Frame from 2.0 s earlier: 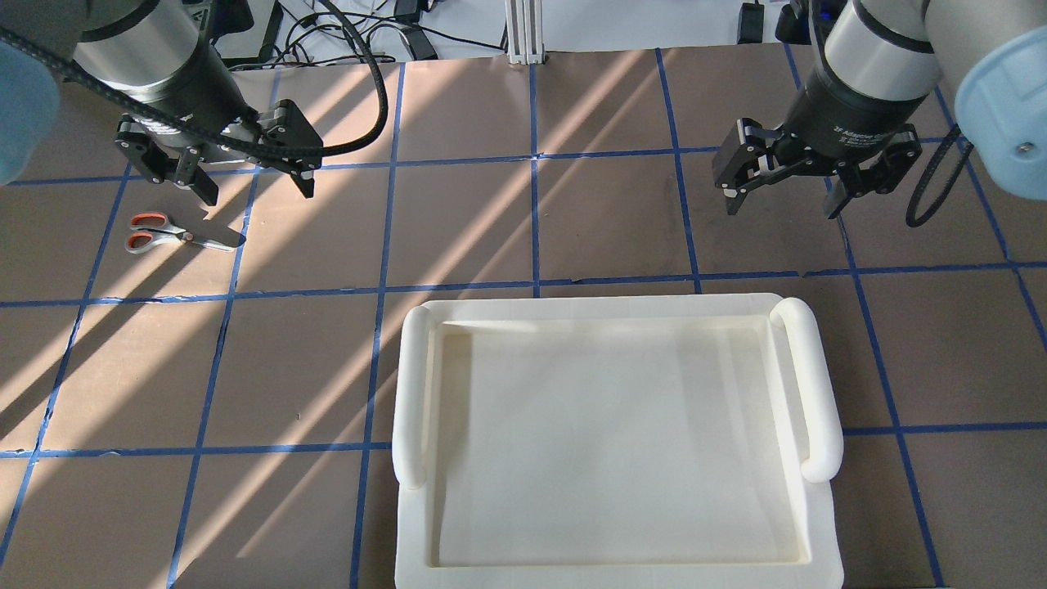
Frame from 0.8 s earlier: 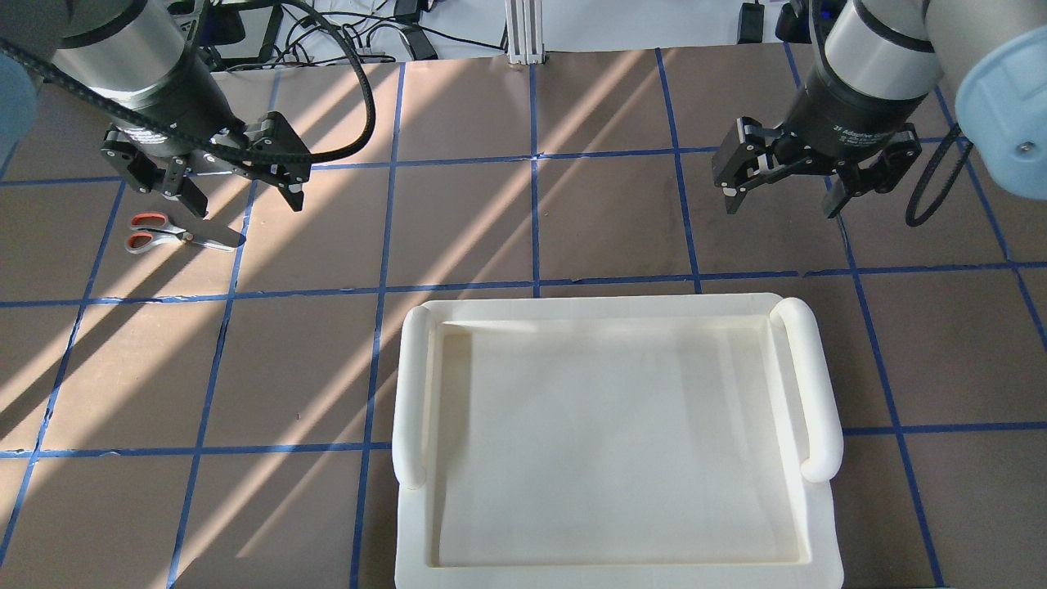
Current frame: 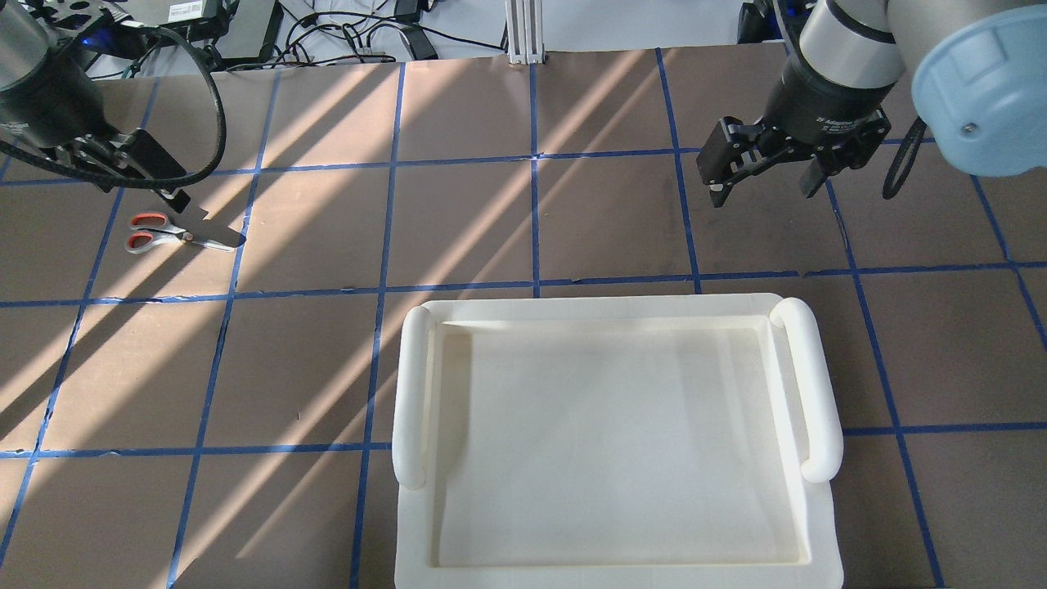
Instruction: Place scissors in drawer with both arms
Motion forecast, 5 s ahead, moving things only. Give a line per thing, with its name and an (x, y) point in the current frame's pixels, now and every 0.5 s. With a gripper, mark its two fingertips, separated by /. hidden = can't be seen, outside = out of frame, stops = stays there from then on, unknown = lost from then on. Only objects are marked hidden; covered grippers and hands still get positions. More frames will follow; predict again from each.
robot's left gripper: (122, 188)/(188, 207) (99, 173)/(139, 211) (107, 174)/(118, 223) (136, 178)/(131, 228) (164, 195)/(152, 242) (182, 205)/(169, 250) (188, 212)/(174, 255) (187, 214)/(173, 257) (186, 219)/(173, 259) (184, 227)/(177, 252) (179, 225)/(174, 242)
robot's right gripper: (717, 200)/(800, 192) (591, 199)/(656, 179) (561, 245)/(592, 200) (573, 274)/(576, 226) (578, 297)/(569, 256) (584, 313)/(570, 274) (587, 332)/(576, 294) (586, 339)/(577, 301) (585, 338)/(578, 310) (584, 332)/(579, 308) (584, 309)/(578, 286)

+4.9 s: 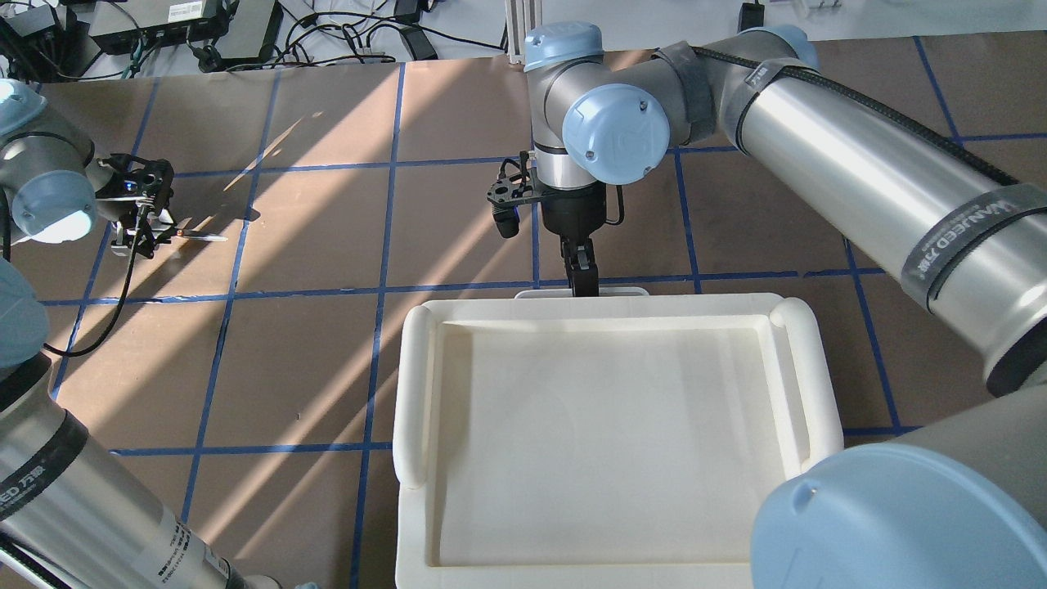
red-handled scissors: (165, 231) (166, 215) (179, 194) (189, 181) (185, 180) (188, 182) (191, 184) stops
wooden drawer with white handle: (584, 378) (584, 352) (584, 330) (584, 311) (584, 294) (584, 289) stops
robot's left gripper: (180, 226)/(174, 244) (177, 209)/(171, 227) (198, 182)/(191, 201) (211, 174)/(204, 194) (207, 175)/(200, 195) (209, 178)/(201, 198) stops
robot's right gripper: (585, 315)/(579, 292) (583, 286)/(577, 263) (585, 265)/(579, 242) (582, 246)/(575, 222) (581, 232)/(573, 208) (588, 227)/(580, 203) (585, 224)/(577, 203) (583, 220)/(575, 199) (582, 219)/(573, 193) (582, 195)/(569, 153) (593, 172)/(602, 121)

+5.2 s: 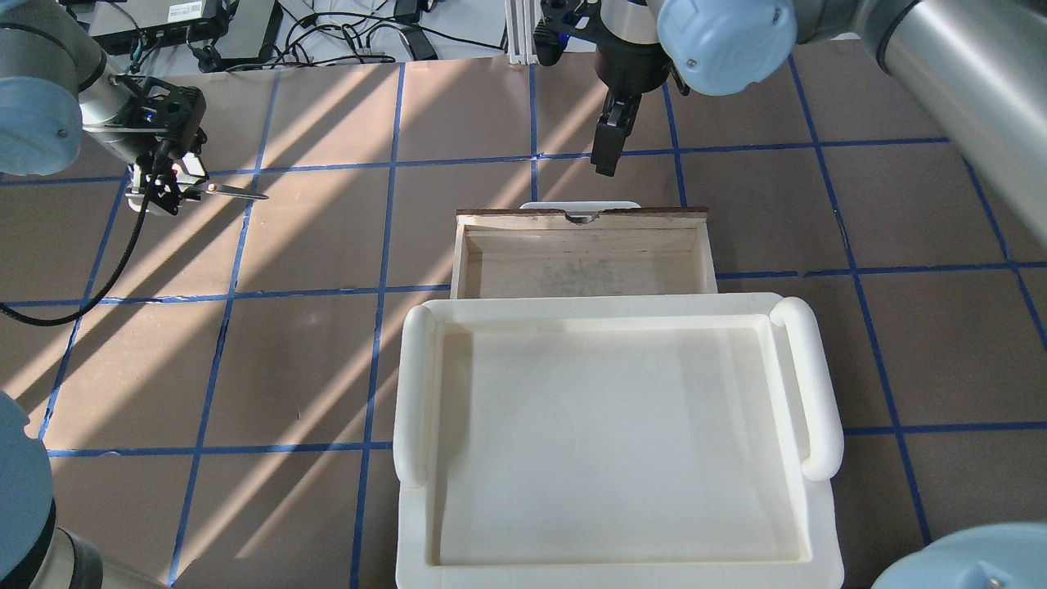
red-handled scissors: (195, 188) (247, 173) (321, 181) (398, 190) (468, 217) (505, 247) (525, 276) (537, 282) (537, 285) (537, 291) (537, 297)
robot's left gripper: (212, 183)/(205, 203) (262, 168)/(253, 188) (342, 172)/(333, 193) (412, 183)/(405, 205) (479, 211)/(475, 234) (519, 248)/(515, 271) (532, 275)/(527, 297) (544, 280)/(538, 303) (546, 281)/(540, 305) (550, 257)/(542, 296) (519, 202)/(524, 247)
robot's right gripper: (607, 171)/(628, 119) (635, 194)/(686, 144) (673, 190)/(753, 163) (706, 181)/(796, 174) (705, 188)/(795, 184) stops

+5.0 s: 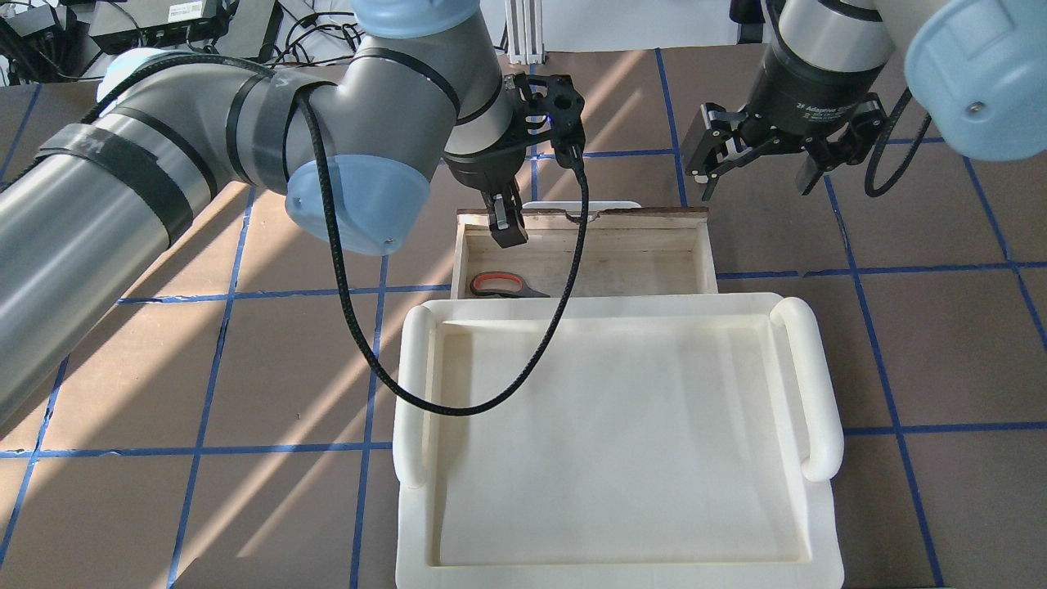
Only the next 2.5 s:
robot's left gripper: (513, 196)/(522, 241) (421, 152)/(466, 182) (288, 158)/(363, 168) (208, 173)/(285, 172) (214, 184)/(294, 179) (232, 203)/(313, 198)

